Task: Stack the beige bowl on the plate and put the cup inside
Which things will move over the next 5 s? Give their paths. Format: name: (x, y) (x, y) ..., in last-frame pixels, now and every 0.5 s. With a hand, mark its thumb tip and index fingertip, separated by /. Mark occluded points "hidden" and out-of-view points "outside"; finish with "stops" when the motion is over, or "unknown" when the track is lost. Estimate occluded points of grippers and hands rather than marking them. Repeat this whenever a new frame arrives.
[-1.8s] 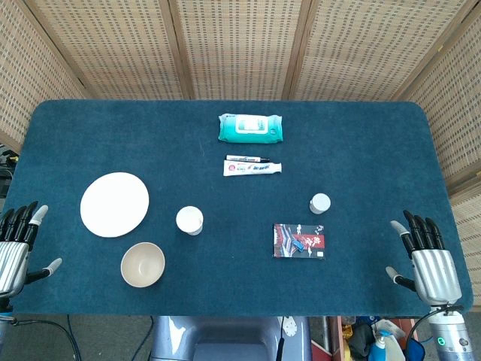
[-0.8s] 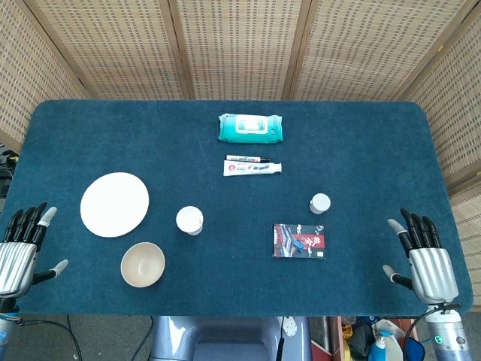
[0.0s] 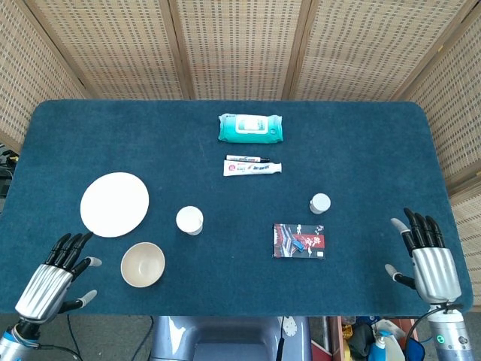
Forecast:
beige bowl: (143, 265) (143, 265) (143, 265) (143, 265) (143, 265) (141, 258) (128, 240) (108, 217) (100, 203) stops
left robot hand: (95, 293)/(100, 262) (103, 295)/(108, 278) (112, 292)/(117, 277) (123, 286)/(126, 272) (127, 283)/(130, 270) (129, 278)/(131, 267) (115, 261)/(116, 252) (97, 238)/(97, 229) (90, 223)/(91, 214) (94, 221)/(95, 212) (97, 226)/(99, 201)

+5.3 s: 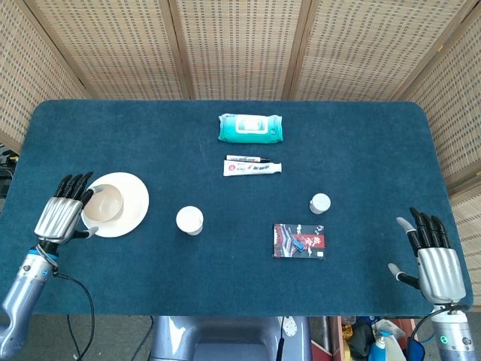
white paper cup: (189, 220) (189, 220) (189, 220) (189, 220) (190, 220) (190, 219) (178, 209) (133, 193) (89, 188) (84, 198) (94, 200)
left robot hand: (97, 229)/(101, 189) (141, 229)/(147, 208) (166, 235)/(172, 222) (173, 234)/(178, 223) (178, 232)/(182, 223) (181, 230)/(185, 222) (168, 219)/(171, 212) (123, 204)/(126, 197) (81, 200)/(82, 192) (76, 210)/(77, 202) (86, 213)/(88, 204)
right robot hand: (390, 265)/(398, 219) (392, 265)/(401, 218) (395, 263)/(405, 217) (396, 263)/(407, 217) (397, 263)/(409, 216) (398, 262)/(411, 216) (397, 263)/(410, 216) (395, 264)/(405, 218) (391, 265)/(401, 219) stops

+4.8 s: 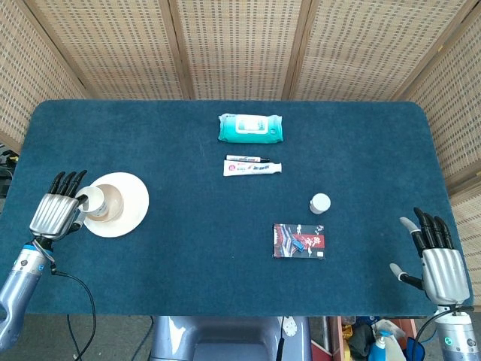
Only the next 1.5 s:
left robot hand: (84, 212)/(86, 205) (89, 214)/(91, 203) (92, 218)/(94, 192) (91, 221)/(93, 178)

